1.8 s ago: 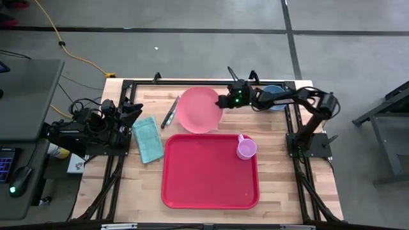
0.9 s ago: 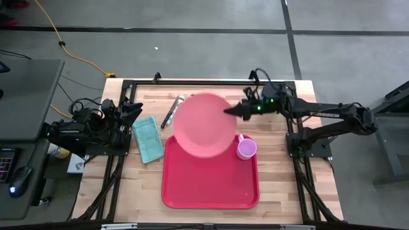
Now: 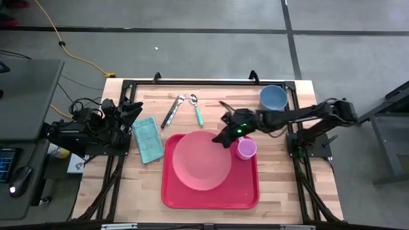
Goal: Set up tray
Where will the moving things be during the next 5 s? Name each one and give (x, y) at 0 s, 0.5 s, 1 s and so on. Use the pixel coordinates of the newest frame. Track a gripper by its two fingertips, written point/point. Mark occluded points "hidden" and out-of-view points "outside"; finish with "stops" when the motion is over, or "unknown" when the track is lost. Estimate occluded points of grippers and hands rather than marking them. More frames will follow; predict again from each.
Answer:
pink plate: (202, 160) (204, 164) (211, 167) (215, 171) (210, 173) (213, 173) (216, 173) stops
robot's right gripper: (212, 141)/(212, 141) (207, 144)/(207, 144) (215, 148)/(215, 147) (217, 151)/(217, 151) (215, 152)/(215, 152) (220, 152)/(220, 152) (220, 152)/(221, 150) (224, 155)/(226, 152) (221, 147)/(222, 143) (221, 119)/(221, 118) (252, 97)/(252, 97)

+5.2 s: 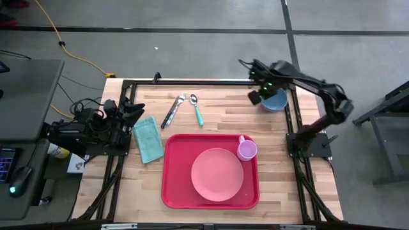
blue bowl: (273, 98) (273, 98) (273, 98) (273, 98) (274, 98) (274, 100) (263, 90) (233, 76) (212, 100) (208, 126) (214, 142)
robot's right gripper: (263, 98)/(263, 98) (261, 110)/(264, 108) (261, 107)/(267, 103) (260, 112)/(266, 107) (261, 109)/(263, 107) (262, 110)/(262, 110) (251, 97)/(251, 97) (226, 85)/(226, 85) (213, 113)/(213, 113) (208, 142)/(208, 142) (210, 157)/(210, 157)

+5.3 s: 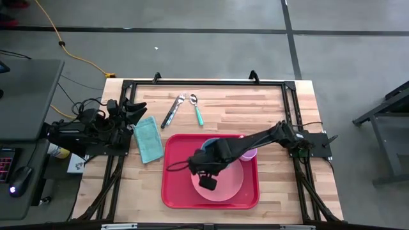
pink plate: (217, 174) (217, 174) (217, 174) (217, 174) (217, 174) (222, 179) stops
blue bowl: (215, 153) (218, 157) (221, 164) (226, 172) (229, 178) (235, 182) (236, 183) (235, 180) (233, 179) hidden hidden
robot's right gripper: (211, 169)/(211, 169) (206, 167)/(206, 167) (210, 177)/(210, 177) (216, 184)/(216, 184) (219, 191)/(219, 191) (228, 196)/(228, 196) (227, 196)/(227, 196) (225, 193)/(225, 193) (223, 192)/(225, 189) (225, 195)/(229, 188) (224, 195)/(228, 186)

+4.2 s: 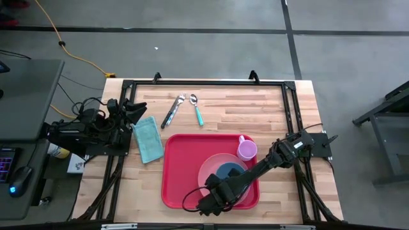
robot's left gripper: (146, 103)/(146, 108) (146, 103)/(146, 108) (146, 103)/(146, 108) (146, 103)/(146, 108) (147, 104)/(147, 110) (146, 106)/(146, 113) (125, 96)/(127, 102) (127, 117)/(131, 121) (137, 122)/(142, 126) (140, 120)/(145, 124) (155, 104)/(160, 109)
robot's right gripper: (224, 193)/(228, 188) (224, 196)/(229, 187) (222, 190)/(227, 181) (224, 143)/(232, 134) (266, 80)/(276, 74) (273, 86)/(280, 83) (262, 92)/(267, 88) (261, 94)/(267, 90) (261, 95)/(266, 90) stops

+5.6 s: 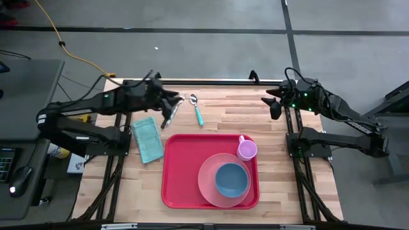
robot's left gripper: (178, 92)/(181, 97) (161, 94)/(163, 97) (160, 106)/(164, 108) (150, 131)/(153, 134) (146, 149)/(147, 156) (149, 154)/(149, 164) (151, 157)/(152, 167) (151, 157)/(153, 167) (150, 157)/(152, 166) (149, 152)/(151, 161) (148, 152)/(151, 161)

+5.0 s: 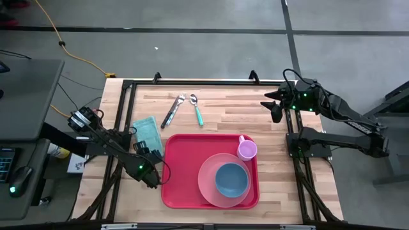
teal cloth: (148, 139) (148, 139) (148, 138) (148, 137) (147, 136) (146, 135) (146, 134) (151, 131) (159, 133) (166, 144) (170, 152)
robot's left gripper: (148, 152)/(151, 161) (148, 151)/(151, 160) (148, 151)/(151, 159) (149, 154)/(151, 159) (151, 157)/(151, 157) (144, 156)/(144, 156) (147, 150)/(147, 150) (156, 143)/(156, 143) (163, 143)/(163, 144) (170, 160)/(170, 160) (172, 176)/(172, 176)

